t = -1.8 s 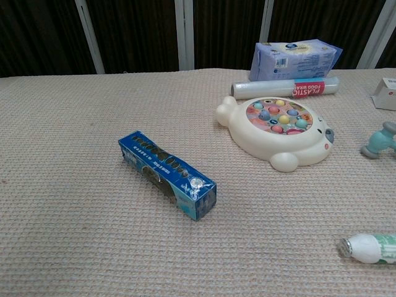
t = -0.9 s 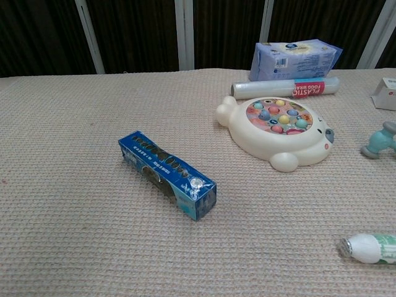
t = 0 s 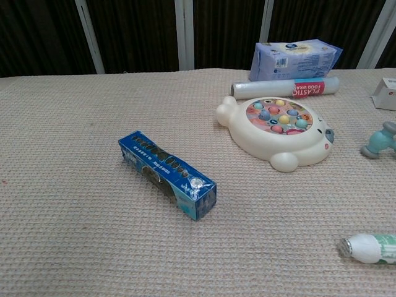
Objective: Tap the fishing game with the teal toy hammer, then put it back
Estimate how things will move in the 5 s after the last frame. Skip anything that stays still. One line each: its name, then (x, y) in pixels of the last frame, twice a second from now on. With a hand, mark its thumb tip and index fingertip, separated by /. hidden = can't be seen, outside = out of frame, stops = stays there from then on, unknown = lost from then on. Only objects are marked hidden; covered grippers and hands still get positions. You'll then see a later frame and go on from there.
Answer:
teal toy hammer: (390, 142) (390, 142) (390, 142) (390, 142) (390, 142) (390, 141) (390, 140) (388, 139) (378, 102) (355, 80) (316, 90)
right robot hand: outside outside outside outside outside outside (395, 147)/(392, 138) (394, 145)/(389, 140) (383, 109)/(380, 106) (361, 87)/(358, 82) (322, 93)/(317, 85)

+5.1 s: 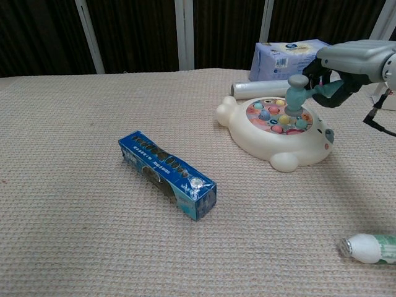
teal toy hammer: (308, 93) (311, 105) (306, 94) (302, 97) (298, 97) (330, 93) (367, 108) (384, 133) (386, 142) (390, 149) (391, 149)
right robot hand: (314, 97)/(309, 90) (317, 105)/(311, 98) (312, 96)/(306, 89) (307, 99)/(301, 92) (303, 99)/(297, 92) (336, 96)/(330, 89) (375, 112)/(370, 104) (391, 139)/(387, 129) (393, 148)/(389, 138) (395, 153)/(389, 140) (395, 151)/(384, 137)

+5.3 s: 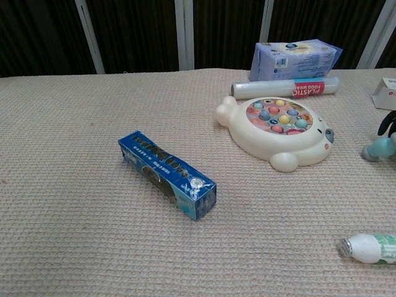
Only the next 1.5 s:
right robot hand: (395, 148)/(379, 134) (395, 147)/(377, 132) (395, 143)/(375, 125) (395, 124)/(382, 110)

